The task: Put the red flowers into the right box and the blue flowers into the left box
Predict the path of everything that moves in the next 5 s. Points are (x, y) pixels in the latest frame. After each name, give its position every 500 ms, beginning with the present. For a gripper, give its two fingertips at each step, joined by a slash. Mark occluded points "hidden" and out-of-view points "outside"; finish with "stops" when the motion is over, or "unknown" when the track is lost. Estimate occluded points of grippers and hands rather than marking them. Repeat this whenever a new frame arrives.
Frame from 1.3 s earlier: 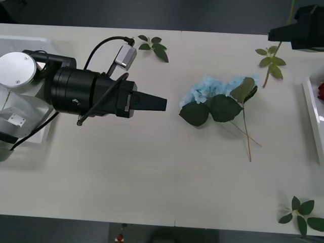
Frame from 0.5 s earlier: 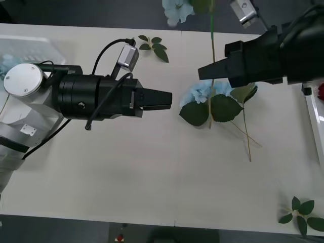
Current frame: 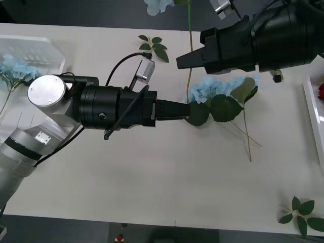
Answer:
blue hydrangea flower: (182, 15) (177, 20) (171, 24) (167, 29) (167, 34) (164, 32) (112, 25) (48, 16) (17, 15) (8, 18) (15, 37)
robot's left gripper: (189, 111)/(184, 115) (194, 106)/(189, 111) (196, 108)/(194, 110) (195, 109)/(195, 109) (195, 108)/(195, 108) (192, 108)/(192, 108) (145, 79)/(145, 79) (77, 72)/(77, 72) (16, 78)/(16, 78) outside outside
robot's right gripper: (178, 62)/(178, 62) (172, 70)/(173, 70) (165, 76)/(166, 76) (165, 76)/(166, 76) (156, 75)/(173, 77) (155, 74)/(174, 77) (228, 43)/(239, 54) outside (302, 88)/outside (263, 107)/(289, 100) (244, 115)/(269, 107)

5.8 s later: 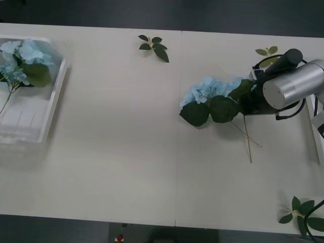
blue hydrangea flower: (26, 68) (32, 72) (34, 74) stops
blue hydrangea flower: (241, 101) (243, 101) (243, 101) (243, 101) (243, 101) (244, 101) (244, 101) (256, 72) (268, 44) (279, 15) (249, 10)
robot's left gripper: outside outside outside outside/(5, 54) (34, 44)/(51, 49) (79, 69)/(86, 70) (117, 97)/(115, 93) (143, 95)/(134, 92) (146, 94)/(136, 90) stops
robot's right gripper: (236, 109)/(262, 108) (246, 112)/(273, 113) (250, 119)/(277, 120) (235, 122)/(261, 124) (237, 123)/(264, 123) (239, 120)/(265, 121) (245, 124)/(253, 124) (245, 121)/(245, 121) (287, 69)/(287, 69) (278, 37)/(278, 37) outside

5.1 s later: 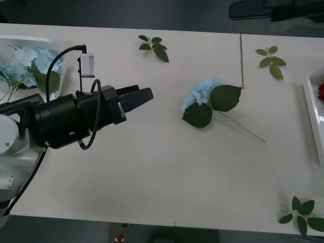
blue hydrangea flower: (240, 10) (171, 13) (157, 21) (149, 26) (147, 28) (145, 23) (123, 19) (102, 15) (61, 12) (15, 9) (4, 21)
robot's left gripper: (150, 92)/(139, 89) (180, 92)/(166, 88) (195, 89)/(179, 85) (189, 87)/(184, 86) (186, 87)/(186, 87) (186, 87)/(186, 87) (173, 82)/(173, 82) (145, 77)/(145, 77) (81, 85)/(81, 85) (7, 76)/(7, 76) outside
robot's right gripper: (232, 9)/(232, 9) (174, 40)/(174, 40) (153, 63)/(153, 63) (153, 62)/(153, 62) (150, 61)/(154, 63) (146, 59)/(158, 64) (146, 43)/(157, 53) (219, 39)/(219, 50) (292, 82)/(312, 66) (260, 109)/(278, 85) (243, 120)/(259, 98)

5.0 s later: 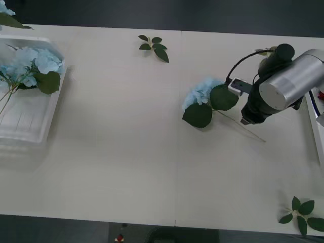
blue hydrangea flower: (4, 21) (5, 38) (6, 44) (8, 50) (8, 54) (7, 55) (9, 71) stops
blue hydrangea flower: (215, 104) (215, 104) (213, 104) (211, 103) (211, 95) (222, 52) (229, 21) (197, 15) (178, 15) (158, 14) (149, 14)
robot's left gripper: outside outside outside outside outside outside outside (0, 95)/outside (3, 64)/(13, 76) (61, 69)/(76, 79) (113, 84)/(119, 88)
robot's right gripper: (243, 120)/(259, 98) (227, 130)/(241, 110) (226, 127)/(238, 110) (221, 118)/(221, 118) (215, 117)/(215, 116) (225, 71)/(225, 71) (220, 36)/(220, 36) (181, 21)/(181, 22) (155, 22)/(155, 22) (148, 19)/(148, 20) (136, 22)/(136, 22)

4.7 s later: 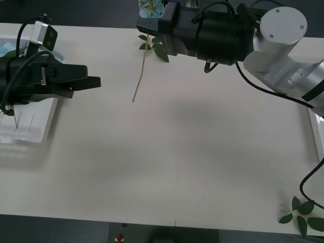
blue hydrangea flower: (150, 14) (149, 14) (149, 14) (149, 15) (149, 15) (148, 17) (146, 16) (134, 13) (88, 15) (40, 18) hidden
robot's left gripper: (83, 72)/(97, 81) (123, 83)/(126, 86) (147, 77)/(146, 82) (166, 73)/(161, 79) (164, 76)/(163, 76) (164, 76)/(164, 76) (164, 76)/(164, 76) (152, 65)/(152, 65) (87, 68)/(87, 68) outside outside
robot's right gripper: (138, 22)/(138, 22) (136, 22)/(136, 22) (136, 22)/(136, 22) (136, 22)/(136, 22) (136, 22)/(136, 22) (133, 17)/(138, 27) (128, 8)/(142, 34) (152, 13)/(163, 37) (233, 44)/(235, 48) (245, 110)/(243, 87) (241, 119)/(241, 95)

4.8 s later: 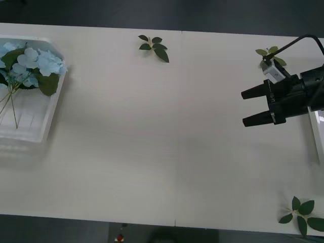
blue hydrangea flower: hidden (1, 23) (4, 58) (2, 60) (2, 62) (2, 65) stops
robot's left gripper: outside outside outside outside outside (0, 88)/outside outside (50, 74)/(58, 75) (94, 124)/(91, 104) (118, 150)/(125, 119) (135, 155)/(142, 125)
robot's right gripper: (243, 120)/(241, 97) (243, 127)/(243, 103) stops

